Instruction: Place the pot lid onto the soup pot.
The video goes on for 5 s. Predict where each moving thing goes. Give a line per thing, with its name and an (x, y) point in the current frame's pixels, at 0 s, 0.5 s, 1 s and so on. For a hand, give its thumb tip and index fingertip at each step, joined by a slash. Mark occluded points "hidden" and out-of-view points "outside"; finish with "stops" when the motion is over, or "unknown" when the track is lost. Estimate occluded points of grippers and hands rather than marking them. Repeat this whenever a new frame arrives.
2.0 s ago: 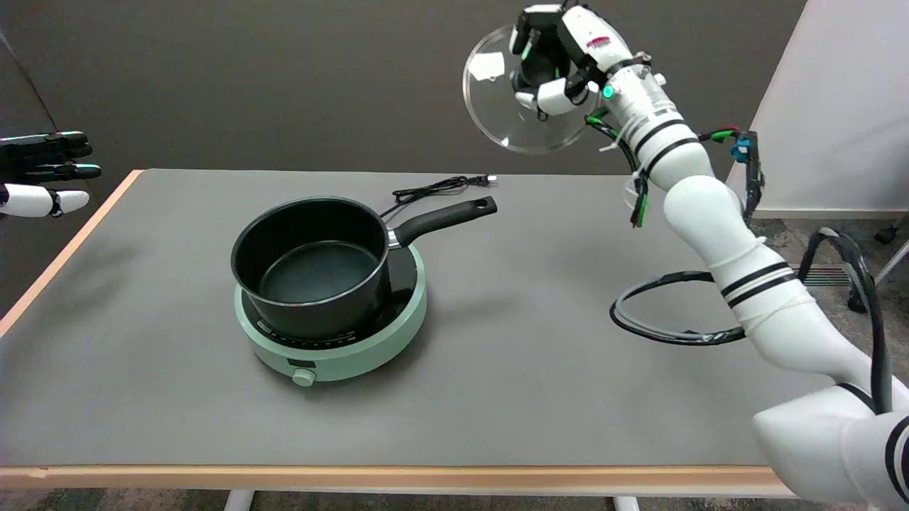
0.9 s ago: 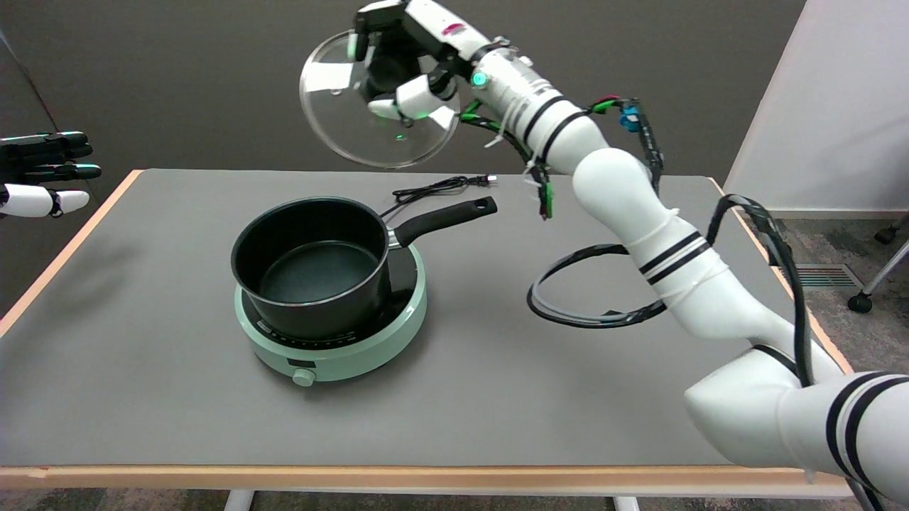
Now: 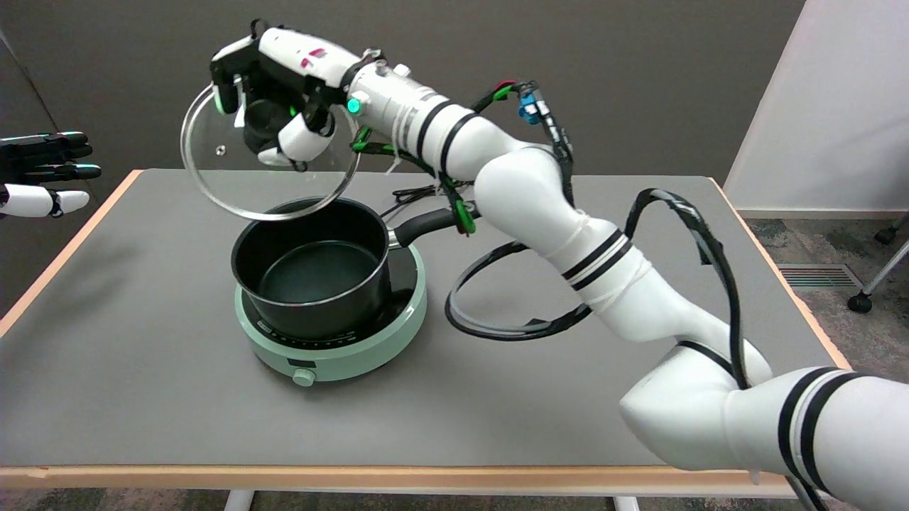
glass pot lid with black knob: (270, 148) (283, 170) (303, 178) (310, 193) (314, 212) (308, 232) (303, 242) stops
right robot hand: (261, 156)/(233, 114) (272, 174)/(244, 134) (292, 175)/(265, 138) (300, 188)/(272, 153) (304, 206)/(276, 173) (297, 226)/(268, 195) (289, 235)/(262, 205) (285, 239)/(259, 209) stops

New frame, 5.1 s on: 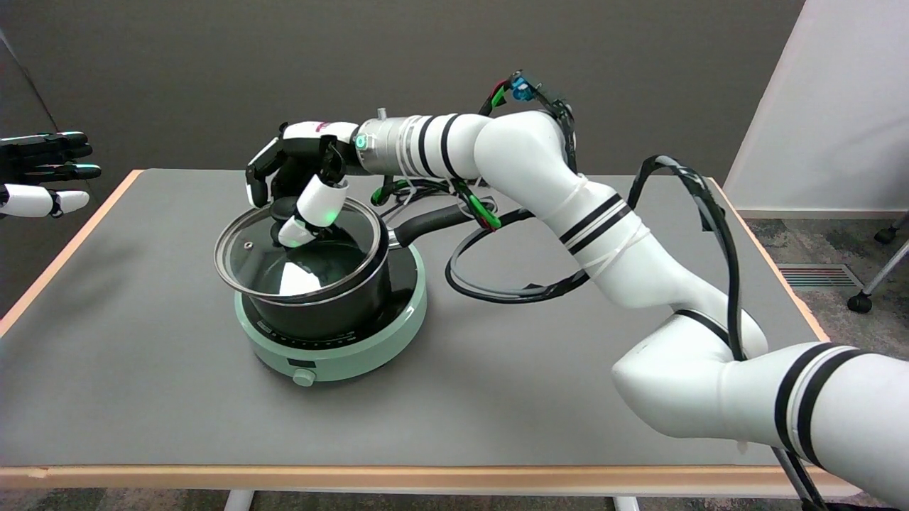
glass pot lid with black knob: (298, 246) (290, 240) (292, 239) (297, 236) (305, 238) (311, 235) (308, 233) (312, 239) (317, 246) stops
right robot hand: (281, 238)/(260, 207) (280, 234)/(259, 203) (281, 232)/(261, 202) (287, 230)/(267, 200) (291, 224)/(281, 200) (301, 210)/(290, 200) (303, 206)/(291, 197) (299, 200)/(285, 188) (295, 194)/(280, 179) (297, 194)/(276, 172) (313, 177)/(291, 141)

